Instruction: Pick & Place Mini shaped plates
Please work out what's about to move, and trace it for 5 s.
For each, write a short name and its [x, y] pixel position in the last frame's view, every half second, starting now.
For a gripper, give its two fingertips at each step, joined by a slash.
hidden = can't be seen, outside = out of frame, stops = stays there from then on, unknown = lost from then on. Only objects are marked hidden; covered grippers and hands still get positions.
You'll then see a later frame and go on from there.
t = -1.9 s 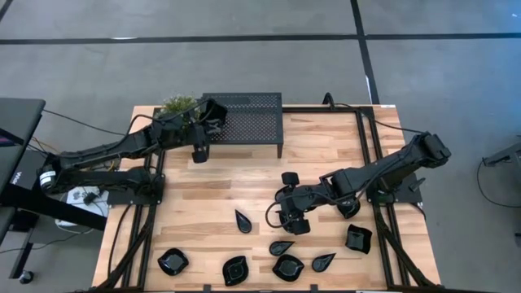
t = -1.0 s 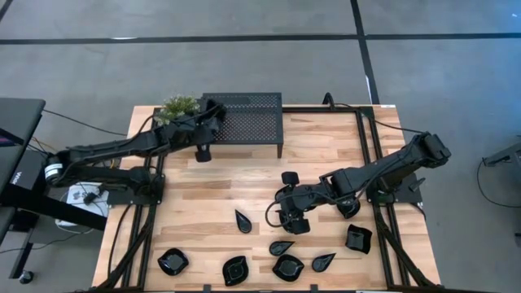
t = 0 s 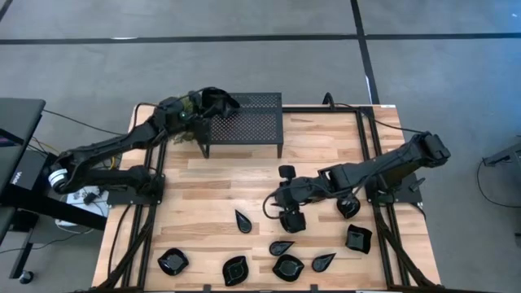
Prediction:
black square plate: [225, 104] [227, 105] [227, 106] [227, 106] [227, 107] [227, 107] [226, 108] [223, 113] [220, 121] [217, 126] [217, 127]
robot's left gripper: [219, 111]/[219, 111] [223, 113]/[223, 113] [221, 110]/[221, 110] [221, 119]/[221, 119] [216, 122]/[216, 123] [215, 122]/[215, 122] [215, 122]/[216, 122] [215, 122]/[215, 122] [223, 134]/[223, 134] [218, 137]/[218, 137] [219, 134]/[219, 137]
robot's right gripper: [271, 204]/[270, 197] [270, 198]/[269, 191] [270, 200]/[269, 194] [248, 171]/[249, 165] [239, 95]/[239, 94] [231, 91]/[231, 91] [222, 108]/[222, 108] [216, 100]/[216, 100] [243, 134]/[243, 134] [268, 180]/[268, 180] [271, 200]/[271, 200]

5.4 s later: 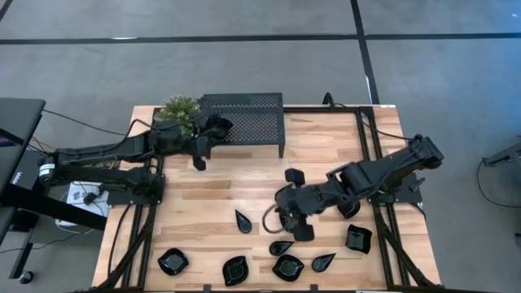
black square plate: [358, 238] [358, 238] [358, 238] [358, 238] [358, 237] [357, 234] [348, 233] [291, 219] [272, 211] [261, 208] [260, 207]
robot's left gripper: [222, 133]/[222, 140] [223, 149]/[223, 156] [223, 184]/[221, 192] [222, 188]/[220, 196] [222, 188]/[219, 196] [222, 188]/[219, 196] [222, 188]/[219, 196] [230, 209]/[225, 216] [251, 217]/[246, 224] [253, 216]/[249, 222] [251, 218]/[249, 220]
robot's right gripper: [276, 213]/[276, 213] [288, 228]/[288, 228] [319, 241]/[319, 241] [328, 248]/[330, 245] [352, 255]/[356, 248] [353, 251]/[355, 244] [344, 251]/[345, 251] [290, 236]/[290, 235] [267, 226]/[267, 226] [263, 224]/[263, 224] [261, 223]/[261, 223]

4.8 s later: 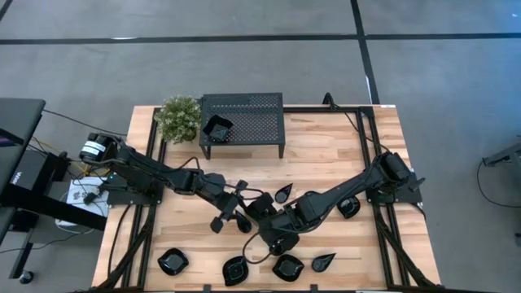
black square plate: [260, 208] [260, 206] [260, 205] [260, 204] [258, 200] [246, 176] [230, 147] [217, 125] stops
robot's left gripper: [252, 216]/[248, 221] [249, 219]/[249, 219] [250, 218]/[250, 219] [250, 218]/[250, 218] [251, 216]/[251, 217] [236, 160]/[236, 160] [217, 133]/[217, 133] [215, 135]/[215, 136] [219, 135]/[219, 141] [223, 200]/[218, 206] [234, 200]/[232, 207]
robot's right gripper: [263, 224]/[263, 224] [260, 221]/[260, 221] [259, 222]/[257, 217] [261, 223]/[258, 217] [300, 215]/[299, 208] [304, 204]/[306, 197] [294, 187]/[297, 181] [293, 188]/[296, 183] [293, 189]/[296, 183] [289, 181]/[292, 176] [289, 185]/[291, 179]

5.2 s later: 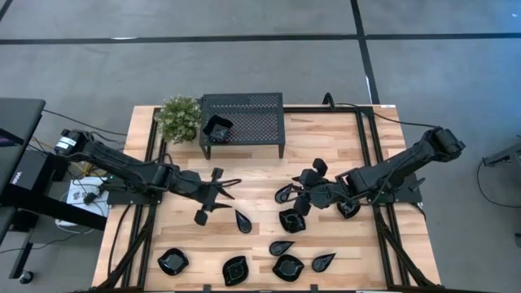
robot's left gripper: [234, 200]/[232, 206] [235, 200]/[232, 206] [235, 200]/[232, 206] [235, 200]/[233, 206] [239, 194]/[237, 201] [240, 190]/[239, 197] stops
robot's right gripper: [289, 185]/[291, 179] [285, 192]/[287, 187] [288, 204]/[290, 198] [287, 207]/[289, 202] [275, 218]/[276, 215] [265, 227]/[266, 224] [285, 228]/[286, 225] [284, 231]/[286, 228] stops

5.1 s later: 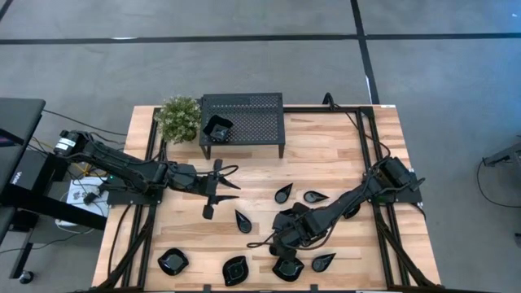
black leaf-shaped plate: [291, 219] [291, 217] [290, 215] [266, 201] [246, 148] [244, 133] [246, 131] [249, 125] stops
robot's left gripper: [240, 190]/[239, 197] [240, 190]/[239, 197] [240, 190]/[239, 197] [240, 192]/[238, 200] [227, 185]/[225, 194] [227, 172]/[227, 180] [227, 171]/[227, 179] [227, 171]/[227, 179] [227, 175]/[227, 183] [233, 211]/[231, 218] [225, 240]/[225, 245]
robot's right gripper: [284, 234]/[285, 230] [286, 231]/[286, 228] [289, 226]/[289, 225] [266, 221]/[266, 221] [244, 160]/[244, 159] [247, 139]/[247, 139] [247, 140]/[247, 140] [250, 134]/[249, 131] [248, 154]/[247, 148] [274, 195]/[274, 190] [272, 216]/[272, 211]

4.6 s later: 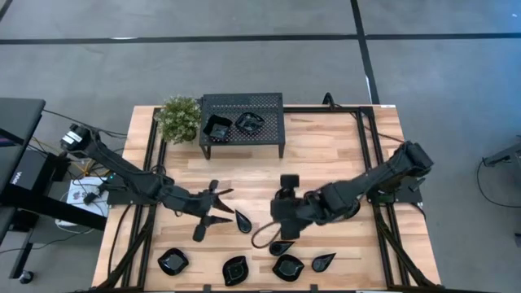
black leaf-shaped plate: [173, 261] [173, 261] [173, 261] [173, 261] [173, 261] [173, 261] [173, 261] [179, 260] [197, 248] [214, 226] [222, 217]
robot's left gripper: [234, 214]/[232, 221] [224, 244]/[224, 249] [228, 256]/[228, 260] [231, 251]/[230, 258] [195, 235]/[192, 242] [171, 241]/[169, 248] [181, 245]/[180, 252] [177, 247]/[176, 252] [204, 236]/[204, 236] [220, 208]/[220, 208] [219, 210]/[219, 210]
robot's right gripper: [271, 205]/[271, 199] [271, 215]/[272, 210] [272, 213]/[272, 208] [272, 213]/[272, 208] [270, 209]/[270, 203] [272, 213]/[272, 207] [272, 213]/[272, 208] [271, 212]/[271, 207] [260, 196]/[261, 191] [243, 228]/[241, 223] [231, 235]/[227, 227]

